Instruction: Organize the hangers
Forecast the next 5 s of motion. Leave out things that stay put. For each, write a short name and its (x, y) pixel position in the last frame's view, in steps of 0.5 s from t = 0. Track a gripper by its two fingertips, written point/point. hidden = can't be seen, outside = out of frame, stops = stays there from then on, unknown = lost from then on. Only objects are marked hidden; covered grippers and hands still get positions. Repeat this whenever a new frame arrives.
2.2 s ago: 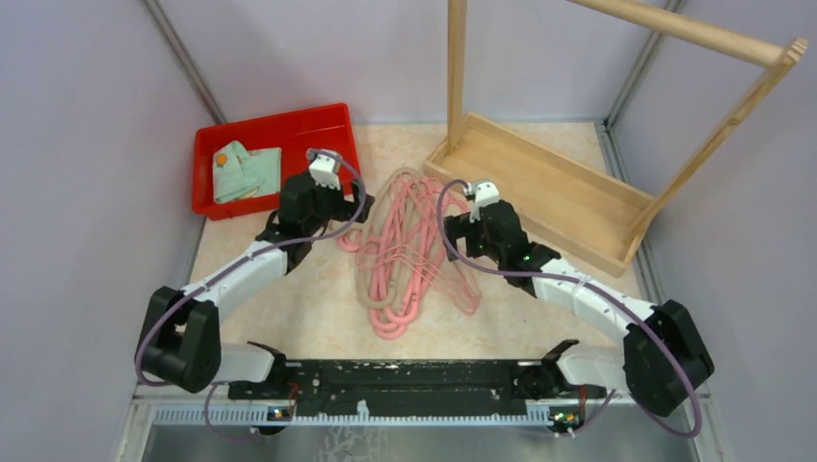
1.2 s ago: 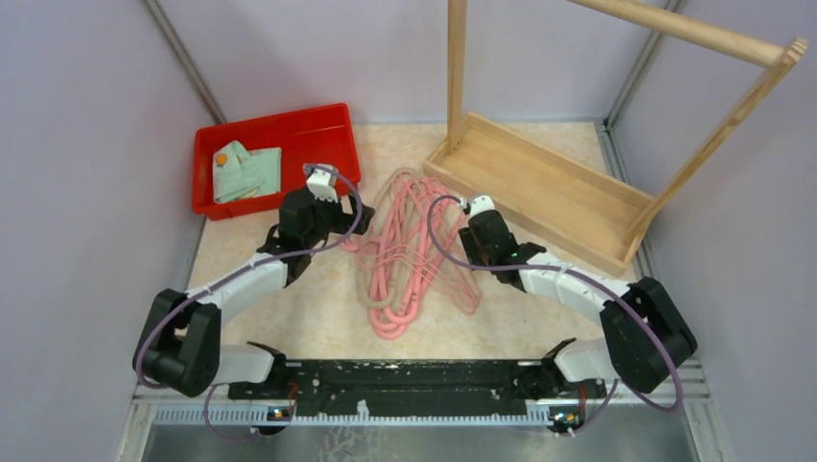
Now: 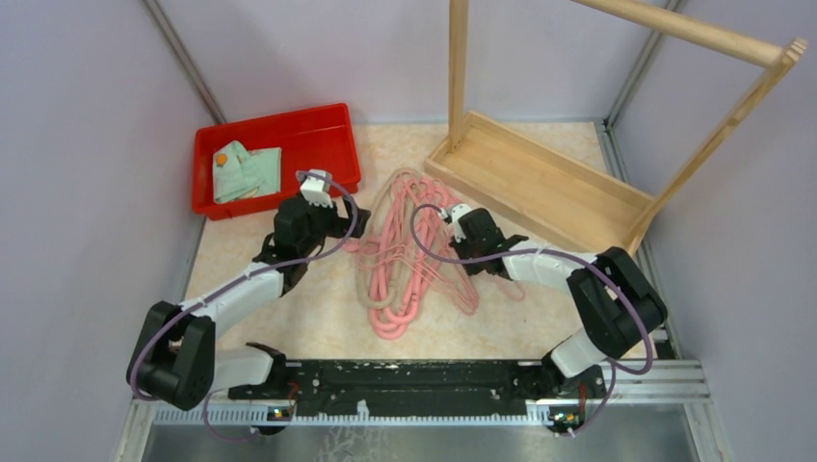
thin pink wire hanger: (454, 250) (461, 244) (468, 208) (500, 120) (503, 51) (494, 26) (493, 21) (498, 25) (500, 39) (509, 36) (488, 37)
robot's right gripper: (468, 262)/(468, 261) (457, 257)/(458, 256) (452, 229)/(453, 229) (491, 143)/(491, 143) (485, 45)/(486, 45) (483, 32)/(484, 32) (482, 30)/(483, 30) (466, 65)/(494, 76) (493, 68)/(529, 76) (450, 172)/(483, 169) (433, 257)/(455, 247)

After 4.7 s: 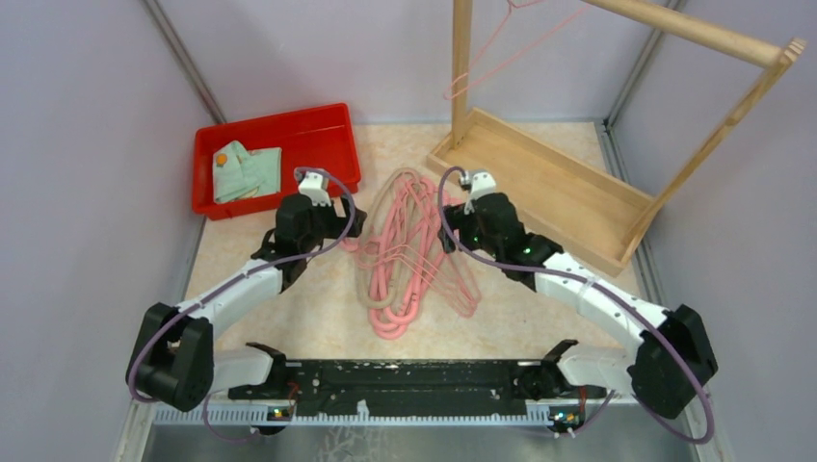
thin pink wire hanger: (514, 36) (464, 38) (515, 41) (472, 38) (509, 39) (486, 39) (501, 41) (489, 41) (487, 42) (484, 42) (473, 40)
thin pink wire hanger: (417, 263) (417, 263) (417, 263) (425, 252) (444, 227) (506, 162) (548, 82) (555, 42) (533, 26) (507, 16) (489, 24)
robot's right gripper: (439, 233)/(466, 225) (434, 263)/(450, 254) (426, 263)/(438, 255) (430, 261)/(430, 261) (436, 225)/(436, 225) (489, 191)/(489, 191) (513, 109)/(513, 109) (526, 63)/(526, 63) (514, 49)/(515, 49) (492, 35)/(492, 35) (471, 37)/(471, 37)

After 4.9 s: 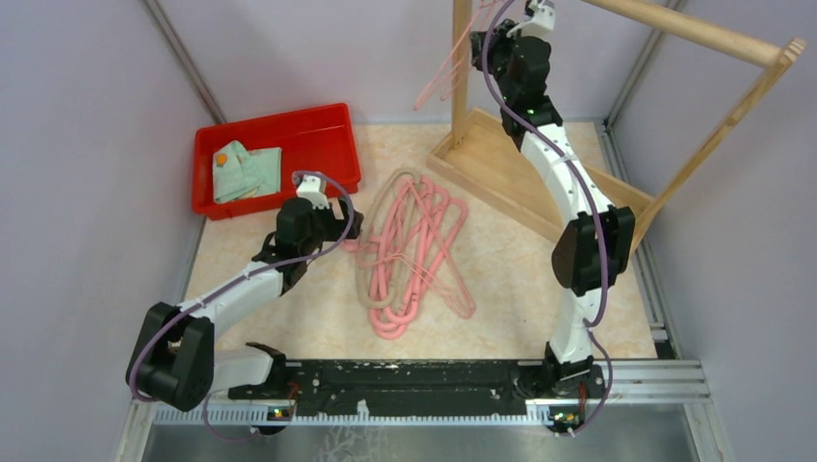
thin pink wire hanger: (472, 40) (477, 40) (479, 42) (473, 43) (473, 43) (478, 42) (484, 40) stops
thin pink wire hanger: (488, 23) (494, 30) (497, 39) (495, 45) (491, 45) (495, 44) stops
thin pink wire hanger: (414, 272) (414, 272) (414, 272) (414, 272) (414, 272) (414, 272) (414, 272) (415, 270) (416, 265) (416, 258) (475, 209)
robot's right gripper: (471, 37)/(471, 37) (460, 77)/(472, 80) (474, 78)/(507, 86) (489, 121)/(524, 126) (471, 181)/(504, 179) (430, 260)/(446, 253) (421, 271)/(431, 265) (423, 274)/(424, 273) (422, 266)/(423, 266) (421, 259)/(421, 259) (470, 220)/(471, 220)

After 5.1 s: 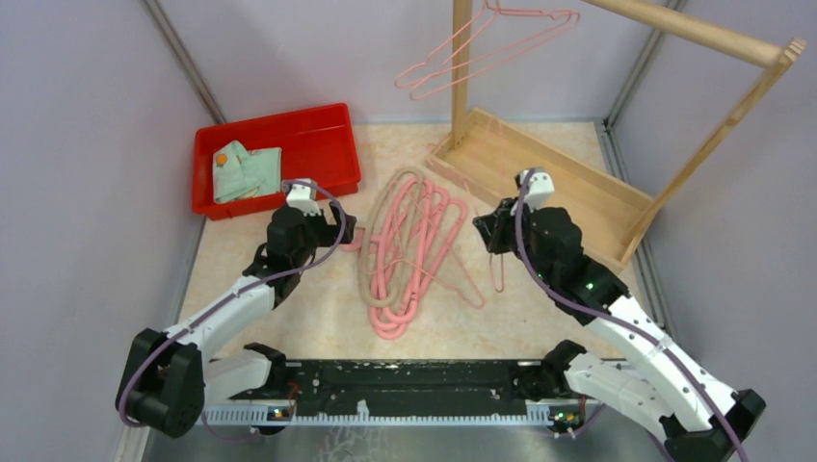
thin pink wire hanger: (485, 200) (545, 141) (542, 94) (539, 47) (531, 32) (513, 30) (506, 41) stops
robot's right gripper: (477, 218)/(477, 218) (517, 167)/(518, 167) (521, 85)/(522, 85) (516, 62)/(517, 62) (514, 54)/(514, 54) (491, 52)/(491, 52) (491, 65)/(507, 74) (521, 75)/(551, 87) (490, 147)/(519, 147) (431, 271)/(449, 261) (428, 287)/(443, 277)

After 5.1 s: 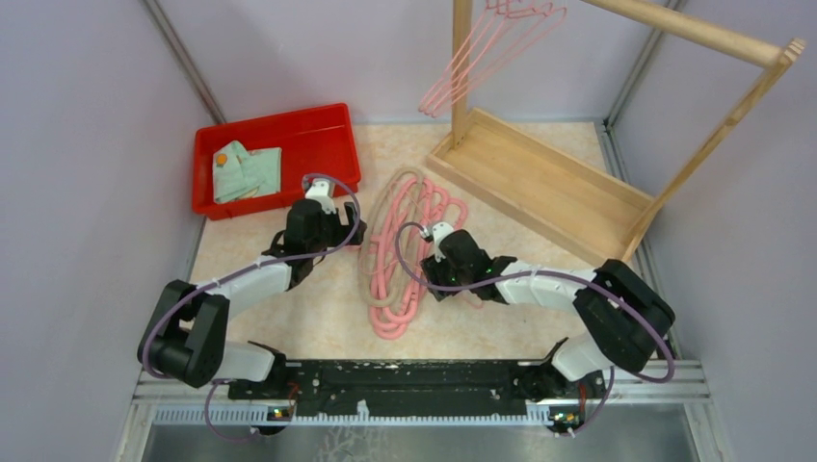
thin pink wire hanger: (426, 262) (432, 258) (458, 229) (533, 142) (541, 69) (545, 44) (530, 31) (516, 39) (515, 49) stops
robot's left gripper: (335, 225)/(364, 224) (335, 225)/(364, 224) (333, 223)/(363, 223) (335, 223)/(365, 222) (336, 223)/(365, 222) (336, 224)/(365, 223) (335, 224)/(365, 224) (335, 225)/(364, 225) (333, 226)/(363, 226) (333, 229)/(362, 227) (313, 235)/(343, 226)
robot's right gripper: (430, 287)/(445, 277) (437, 282)/(437, 282) (446, 251)/(447, 251) (503, 176)/(503, 176) (502, 105)/(502, 105) (507, 73)/(507, 73) (492, 68)/(492, 69) (492, 76)/(510, 87) (508, 101)/(538, 109) (445, 246)/(471, 240) (391, 258)/(413, 249)

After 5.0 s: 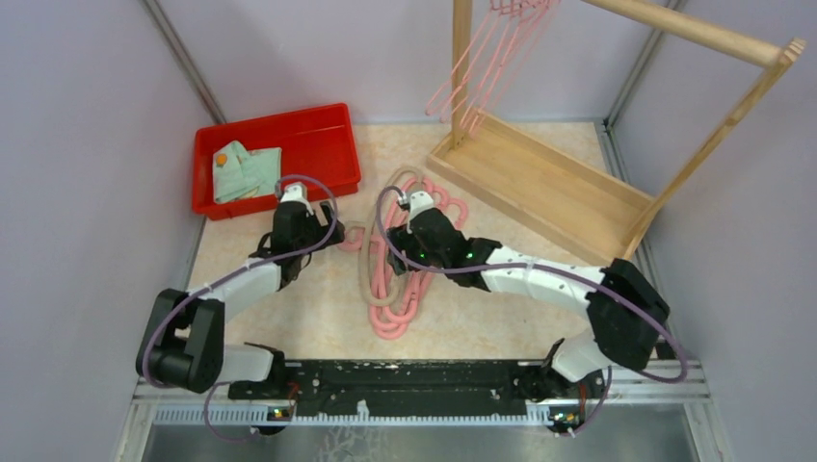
beige plastic hanger: (388, 236) (388, 236) (385, 233) (390, 218) (429, 189) (481, 194) (551, 144) (566, 117) (582, 89) (574, 69) (583, 48)
robot's left gripper: (312, 234)/(341, 226) (293, 236)/(322, 223) (294, 239)/(322, 226) (291, 238)/(320, 225) (293, 236)/(321, 224) (303, 234)/(330, 223) stops
robot's right gripper: (388, 258)/(410, 248) (351, 266)/(371, 255) (354, 271)/(368, 264) (380, 263)/(382, 262) (421, 242)/(423, 242) (455, 246)/(458, 246) (496, 195)/(498, 195) (501, 162)/(503, 163) (525, 132)/(526, 133) (523, 111)/(524, 112) (537, 87)/(537, 88)

